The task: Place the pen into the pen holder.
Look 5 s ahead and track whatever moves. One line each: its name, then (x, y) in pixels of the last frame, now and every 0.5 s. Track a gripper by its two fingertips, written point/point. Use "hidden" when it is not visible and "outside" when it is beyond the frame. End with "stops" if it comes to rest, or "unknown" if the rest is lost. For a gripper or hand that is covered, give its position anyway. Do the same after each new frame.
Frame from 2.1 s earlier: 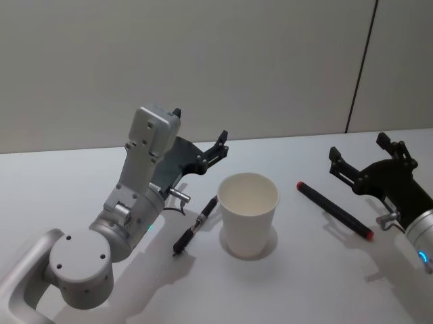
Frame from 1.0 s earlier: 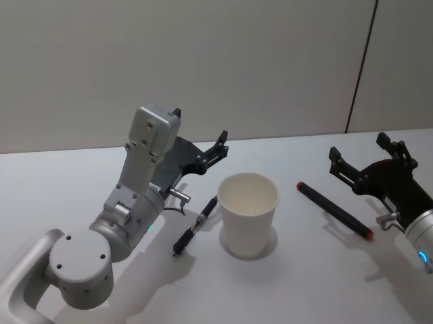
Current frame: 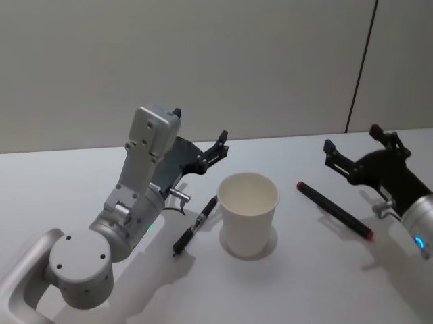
robot's right gripper: (327, 143)/(371, 127) (311, 130)/(347, 111) (299, 133)/(328, 113) (302, 142)/(330, 119) (304, 152)/(336, 130) (296, 167)/(328, 147) (294, 179)/(324, 159) (290, 189)/(319, 168) (289, 198)/(317, 177) (291, 197)/(312, 181) (299, 193)/(306, 187)

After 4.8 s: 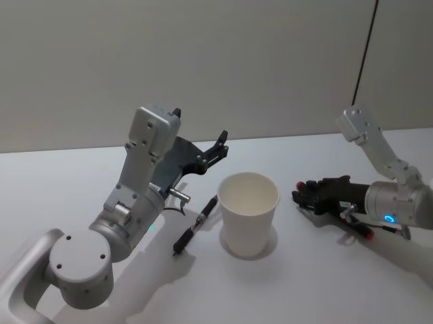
black marker with red ends: (335, 211) (334, 212) (334, 212) (334, 212) (332, 209) (326, 179) (321, 148) (315, 107) (297, 63) (275, 51) (257, 86)
robot's right gripper: (295, 195)/(308, 185) (300, 192)/(305, 188) (300, 192)/(305, 188) (300, 192)/(305, 188) (299, 189)/(304, 185) (291, 165)/(296, 160) (288, 127)/(293, 122) (282, 76)/(289, 70) (267, 20)/(275, 14) (247, 5)/outside (227, 49)/(232, 42)

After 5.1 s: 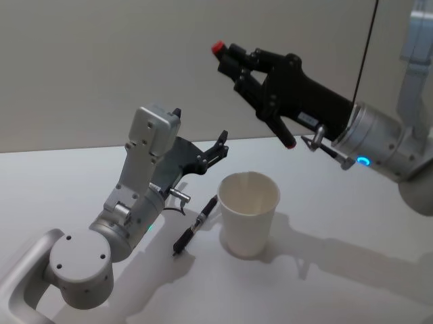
black marker with red ends: (254, 95) (250, 101) (242, 110) (235, 126) (232, 134) (236, 174) (240, 214) stops
white paper cup: (248, 214) (248, 214) (248, 214) (248, 214) (248, 214) (249, 218) (251, 221) stops
robot's right gripper: (224, 60)/(229, 53) (219, 69)/(224, 61) (209, 80)/(215, 71) (203, 95)/(209, 87) (199, 103)/(205, 95) (194, 110)/(201, 102) (183, 120)/(205, 94) (182, 123)/(217, 81) (230, 95)/(268, 56) (295, 85)/(338, 53) (359, 85)/(408, 59)

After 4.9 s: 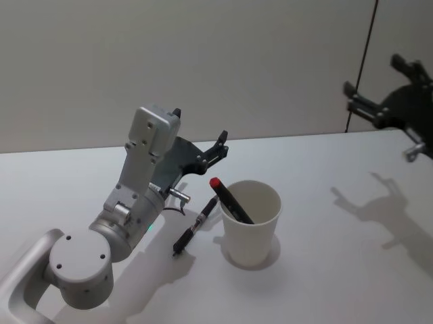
robot's left gripper: (179, 114)/(223, 136) (179, 114)/(223, 136) (180, 114)/(223, 136) (179, 114)/(223, 136) (179, 114)/(223, 136) (179, 114)/(223, 136) (179, 114)/(223, 136) (181, 111)/(224, 133) (176, 109)/(217, 129) (164, 124)/(206, 141) (170, 145)/(212, 161)
robot's right gripper: (346, 84)/(393, 57) (412, 89)/outside (415, 102)/outside (352, 140)/(399, 124) (333, 150)/(379, 135) stops

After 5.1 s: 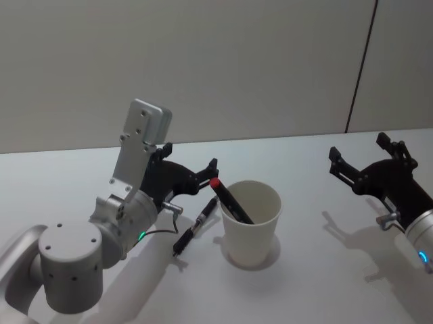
black marker with red ends: (237, 212) (237, 212) (241, 214) (244, 216) (244, 216) (246, 217) stops
black ballpoint pen: (196, 225) (196, 225) (196, 225) (196, 225) (196, 225) (196, 225) (196, 225) (196, 225) (200, 227) (207, 228) (207, 228)
white paper cup: (250, 223) (250, 223) (253, 225) (256, 227) (257, 227) (258, 227) stops
robot's left gripper: (171, 149)/(213, 165) (174, 164)/(216, 181) (181, 179)/(223, 196) (186, 191)/(228, 208) (184, 201)/(226, 217) (187, 209)/(228, 225) (189, 216)/(230, 232) (189, 219)/(230, 235) (198, 222)/(223, 232) (206, 227)/(212, 230) (206, 227)/(212, 230)

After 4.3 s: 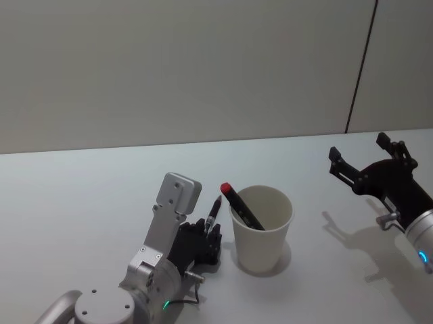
black ballpoint pen: (206, 228) (207, 228) (208, 228) (208, 228) (209, 227) (209, 227) (210, 224) (202, 211) (181, 180) (168, 130) (173, 118)
robot's left gripper: (203, 225)/(216, 231) (206, 227)/(212, 230) (206, 227)/(212, 230) (206, 227)/(212, 230) (206, 227)/(212, 230) (206, 227)/(212, 230) (207, 224)/(213, 226) (203, 215)/(210, 218) (179, 190)/(185, 192) (160, 131)/(168, 134) (163, 101)/(171, 105)

